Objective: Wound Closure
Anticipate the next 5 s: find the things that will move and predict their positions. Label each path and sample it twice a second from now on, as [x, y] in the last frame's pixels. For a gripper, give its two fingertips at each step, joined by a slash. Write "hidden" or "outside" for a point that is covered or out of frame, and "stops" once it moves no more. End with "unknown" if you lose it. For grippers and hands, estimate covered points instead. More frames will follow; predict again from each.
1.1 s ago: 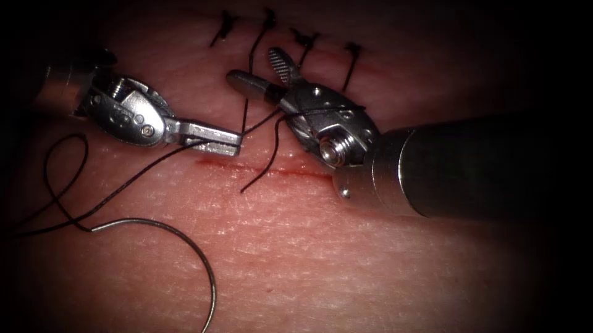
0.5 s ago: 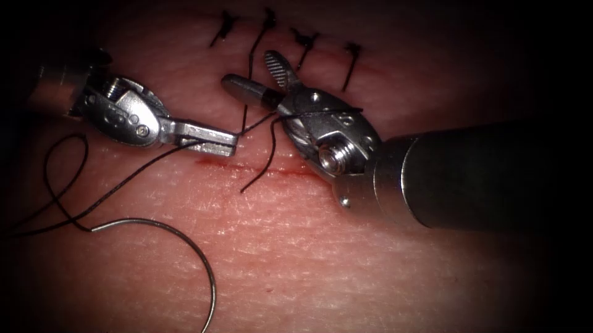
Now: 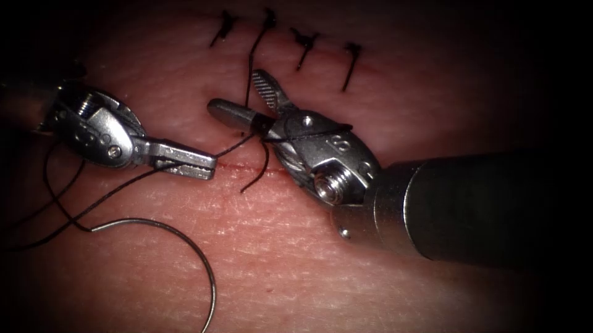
black suture thread: [158, 169] [151, 180] [146, 186] [147, 165] [153, 143] [157, 143] [160, 149] [160, 156] [158, 159] [161, 160] [165, 171]
left gripper: [216, 161]/[211, 177] [209, 174]/[203, 191] [208, 182]/[201, 201] [224, 163]/[216, 183] [255, 135]/[246, 154] [270, 119]/[262, 136] [272, 109]/[264, 124] [271, 107]/[264, 121] [256, 116]/[251, 129] [237, 129]/[233, 140] [231, 151]/[229, 164]
right gripper: [209, 105]/[257, 71] [176, 112]/[220, 71] [159, 116]/[183, 88] [160, 126]/[166, 117] [154, 158]/[158, 148] [156, 180]/[159, 170] [165, 191]/[168, 181] [166, 201]/[168, 191] [172, 179]/[174, 169] [194, 139]/[202, 119] [199, 137]/[220, 94]

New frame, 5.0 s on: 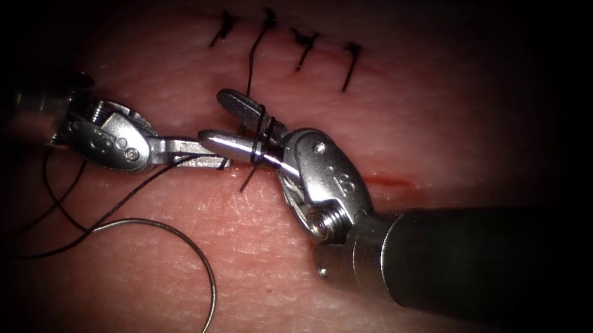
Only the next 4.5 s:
black suture thread: [165, 171] [176, 198] [181, 210] [182, 210] [180, 202] [178, 194] [177, 191] stops
left gripper: [231, 151]/[229, 164] [234, 172]/[234, 187] [234, 183]/[235, 197] [235, 180]/[236, 193] [237, 167]/[237, 179] [238, 153]/[238, 166] [242, 142]/[242, 154] [246, 130]/[246, 142] stops
right gripper: [199, 137]/[220, 94] [215, 133]/[244, 80] [228, 133]/[258, 89] [233, 128]/[267, 91] [232, 118]/[271, 89] [231, 109]/[276, 86] [233, 98]/[279, 78] [235, 86]/[281, 68] [227, 81]/[273, 63] [222, 77]/[268, 60]

